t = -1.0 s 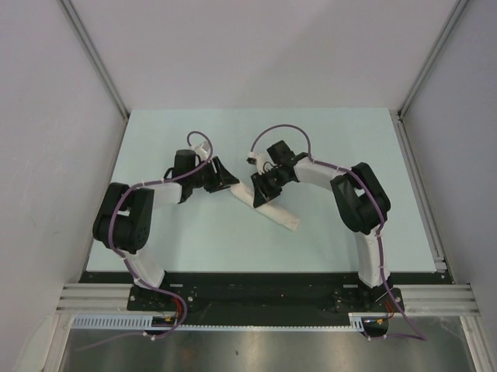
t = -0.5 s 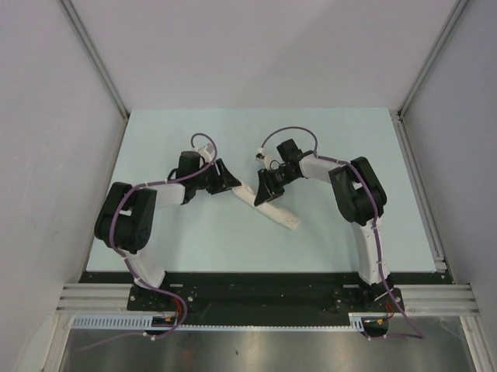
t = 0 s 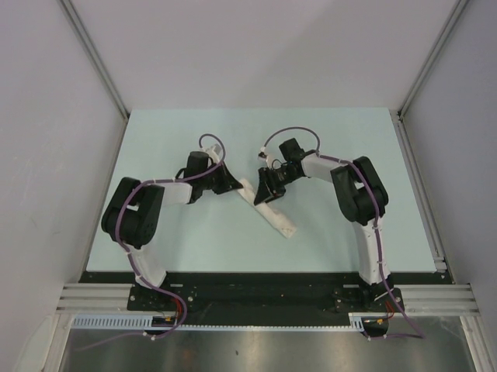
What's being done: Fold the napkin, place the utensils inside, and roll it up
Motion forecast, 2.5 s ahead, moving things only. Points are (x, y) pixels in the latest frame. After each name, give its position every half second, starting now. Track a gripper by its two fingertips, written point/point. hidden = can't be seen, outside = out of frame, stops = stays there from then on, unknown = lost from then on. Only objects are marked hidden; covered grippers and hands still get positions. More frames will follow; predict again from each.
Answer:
rolled white napkin: (267, 208) (267, 208) (268, 208) (274, 206) (283, 205) (283, 206)
robot's left gripper: (242, 186)/(242, 186) (244, 185)/(244, 185) (243, 185)/(247, 183) (237, 186)/(247, 181) (234, 185)/(244, 180) (212, 174)/(225, 169)
robot's right gripper: (254, 204)/(260, 204) (238, 209)/(247, 201) (247, 215)/(257, 208) (254, 208)/(264, 201) (263, 202)/(274, 196) (263, 191)/(275, 184)

